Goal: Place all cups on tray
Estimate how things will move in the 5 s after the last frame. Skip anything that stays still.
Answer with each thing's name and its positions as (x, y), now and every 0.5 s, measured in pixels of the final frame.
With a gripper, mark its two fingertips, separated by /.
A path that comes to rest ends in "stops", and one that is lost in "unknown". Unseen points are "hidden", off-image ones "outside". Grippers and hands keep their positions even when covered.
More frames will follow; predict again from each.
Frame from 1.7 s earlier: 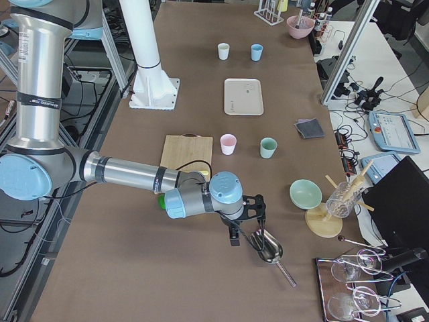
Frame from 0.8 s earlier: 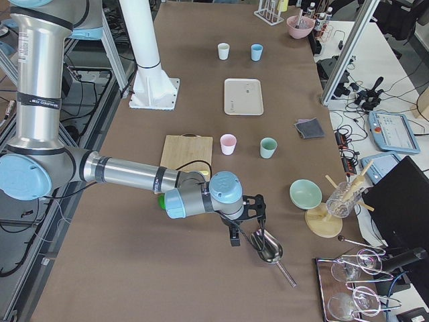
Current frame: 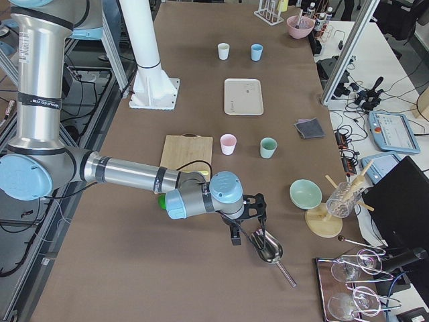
pink cup: (228, 144) (228, 144) (228, 144) (228, 144) (228, 144) (228, 144) (228, 144) (228, 144) (230, 135) (233, 120) (236, 106)
robot's left gripper: outside/(239, 0) outside/(238, 2) (241, 3)/(240, 8) (236, 19)/(236, 24) (231, 31)/(231, 36) (227, 36)/(226, 41) (225, 40)/(224, 44) (225, 44)/(225, 44) (227, 46)/(227, 46) (234, 53)/(234, 53) (234, 67)/(234, 67)
robot's right gripper: (236, 215)/(238, 238) (236, 215)/(238, 239) (237, 205)/(240, 228) (239, 171)/(240, 191) (233, 152)/(235, 170) (231, 139)/(232, 156) (230, 137)/(231, 154) (229, 137)/(231, 152) (230, 144)/(230, 148) (233, 139)/(233, 139) (237, 110)/(237, 110)

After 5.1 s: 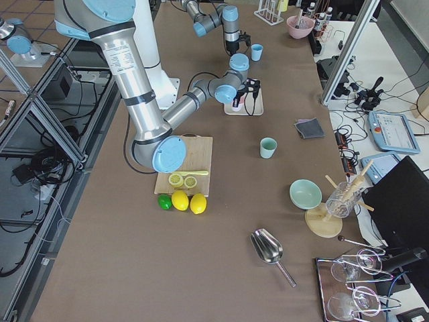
blue cup: (257, 52) (257, 52) (257, 52) hidden hidden (257, 52) (257, 52) (256, 52) (255, 53) (252, 64) (249, 74)
green cup: (268, 148) (268, 148) (268, 148) (268, 148) (268, 148) (268, 148) (268, 148) (268, 148) (268, 147) (265, 132) (261, 118)
robot's left gripper: (234, 68)/(234, 68) (234, 69)/(234, 70) (246, 47)/(245, 53) (256, 28)/(254, 36) (257, 30)/(256, 38) (258, 34)/(258, 41) (257, 41)/(257, 46) (255, 46)/(255, 46) (254, 46)/(254, 46) (248, 57)/(248, 57) (247, 69)/(247, 69)
robot's right gripper: (237, 105)/(236, 106) (233, 100)/(233, 100) (236, 95)/(234, 103) (250, 94)/(247, 108) (261, 112)/(261, 127) (264, 125)/(264, 140) (265, 134)/(265, 150) (268, 141)/(269, 156) (269, 146)/(270, 159) (266, 146)/(266, 147) (261, 124)/(261, 124)

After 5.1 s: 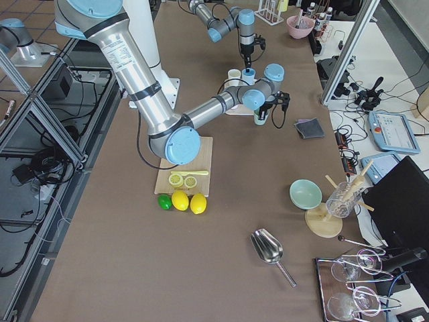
green cup: (261, 115) (257, 110) (252, 105) (250, 102) stops
robot's left gripper: (247, 71)/(247, 71) (248, 73)/(248, 74) (249, 64)/(251, 70) (249, 48)/(250, 56) (248, 25)/(247, 33) (246, 2)/(243, 10) outside stops
robot's right gripper: (260, 119)/(260, 119) (251, 104)/(251, 104) (249, 99)/(248, 103) (258, 94)/(255, 107) (270, 124)/(269, 141) (263, 166)/(266, 186) (251, 190)/(254, 212) (250, 195)/(252, 218) stops

